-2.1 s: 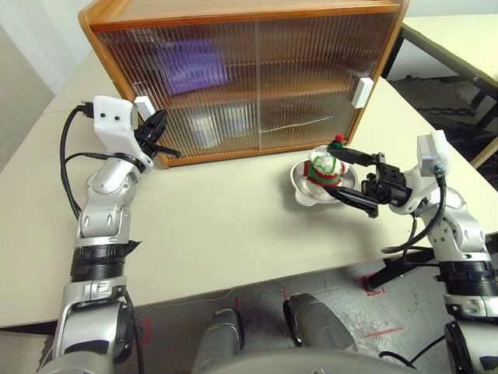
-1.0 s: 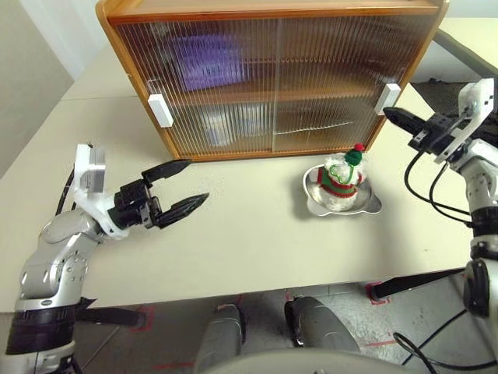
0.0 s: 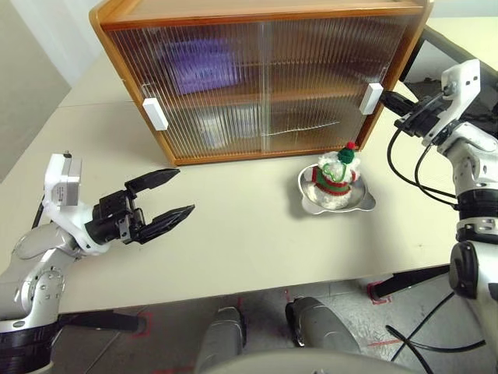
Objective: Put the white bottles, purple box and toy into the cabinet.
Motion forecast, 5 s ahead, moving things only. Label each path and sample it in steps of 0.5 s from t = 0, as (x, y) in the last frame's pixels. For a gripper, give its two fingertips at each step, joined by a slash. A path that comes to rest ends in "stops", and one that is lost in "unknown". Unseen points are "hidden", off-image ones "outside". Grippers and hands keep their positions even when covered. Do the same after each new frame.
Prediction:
ribbed glass sliding door with white handle: (324, 83) (294, 84) (257, 86) (230, 87) (216, 87) (223, 87) stops
left gripper: (180, 171)/(195, 206) (177, 168)/(193, 203) (176, 168)/(192, 201) (171, 168)/(189, 201) (168, 169)/(186, 202) (167, 168)/(186, 202) (168, 170)/(186, 203) (170, 169)/(188, 201) (174, 166)/(191, 199) (172, 165)/(191, 197) (168, 160)/(188, 193)
right gripper: (379, 93)/(378, 96) (351, 97)/(351, 100) (315, 105)/(315, 108) (291, 107)/(290, 110) (278, 108)/(277, 110) (332, 112)/(325, 129) (373, 149)/(359, 163) (366, 167)/(348, 180) (348, 178)/(327, 192) (344, 166)/(320, 184) (338, 173)/(321, 185)

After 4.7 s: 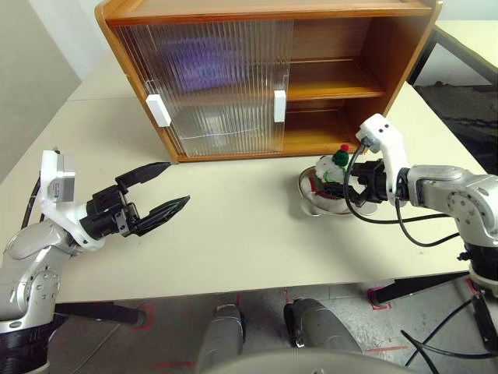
white plush toy in green and red sweater: (333, 179) (329, 179) (330, 176) (342, 149) (344, 99) (348, 66) (344, 61) (341, 59) (338, 55) (339, 60) (340, 61)
right gripper: (343, 169)/(319, 188) (335, 176)/(322, 183) (334, 169)/(326, 173) (348, 141)/(342, 144) (349, 93)/(343, 94) (354, 58)/(348, 60) (348, 55)/(342, 57) (344, 56)/(337, 59) (347, 51)/(330, 64) (360, 44)/(333, 62) (406, 80)/(391, 88)

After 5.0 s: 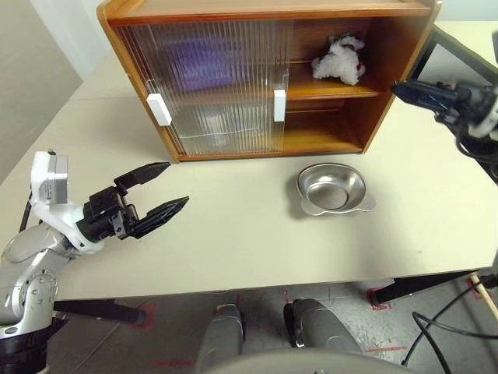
white plush toy in green and red sweater: (340, 61) (347, 58) (352, 56) (352, 57) (352, 57) (349, 57) stops
steel bowl with ear tabs: (332, 189) (337, 190) (340, 191) (338, 189) (335, 175) (329, 154) (323, 137) (316, 125) (313, 117) (314, 113) (317, 115)
left gripper: (171, 164)/(189, 197) (172, 164)/(190, 197) (172, 164)/(190, 197) (171, 163)/(189, 196) (170, 162)/(188, 196) (168, 163)/(187, 196) (166, 163)/(185, 196) (165, 164)/(184, 197) (164, 163)/(183, 198) stops
right gripper: (406, 80)/(391, 88) (394, 141)/(389, 150) (377, 192)/(383, 202) (375, 194)/(377, 198) (372, 178)/(373, 180) (364, 156)/(364, 159) (353, 142)/(354, 145) (341, 132)/(342, 136) (334, 125)/(334, 128) (328, 123)/(327, 127) (328, 125)/(328, 130)

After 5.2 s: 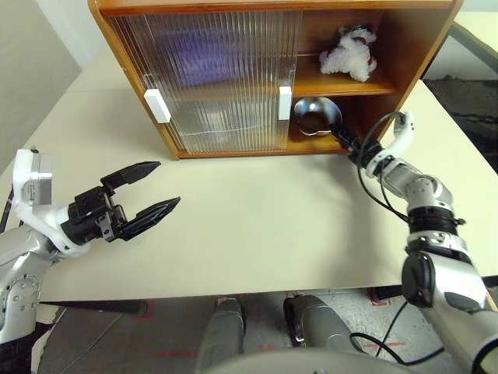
ribbed glass sliding door with white handle: (226, 80) (221, 81) (216, 82) (220, 81) (254, 80) (292, 79) (317, 78) (328, 77) (322, 77) (320, 79) (328, 81)
white plush toy in green and red sweater: (349, 55) (345, 55) (340, 55) (343, 55) (342, 56) (340, 56) (339, 56) (335, 54) (329, 52) (325, 54) (331, 59)
steel bowl with ear tabs: (317, 115) (315, 116) (310, 116) (312, 116) (312, 116) (311, 116) (309, 115) (306, 114) (301, 113) (298, 115) (303, 118)
left gripper: (161, 163)/(181, 198) (162, 161)/(182, 195) (165, 158)/(185, 192) (168, 157)/(188, 190) (169, 156)/(188, 190) (170, 156)/(188, 189) (171, 155)/(189, 189) (172, 155)/(189, 188) (168, 156)/(185, 188) (130, 163)/(157, 183) (68, 179)/(110, 179)
right gripper: (331, 125)/(331, 130) (303, 135)/(304, 139) (264, 134)/(263, 137) (255, 117)/(254, 120) (285, 106)/(284, 109) (317, 103)/(317, 105) (344, 101)/(343, 103) (359, 94)/(355, 97) (344, 89)/(330, 103) (352, 109)/(329, 133) (411, 137)/(387, 151)

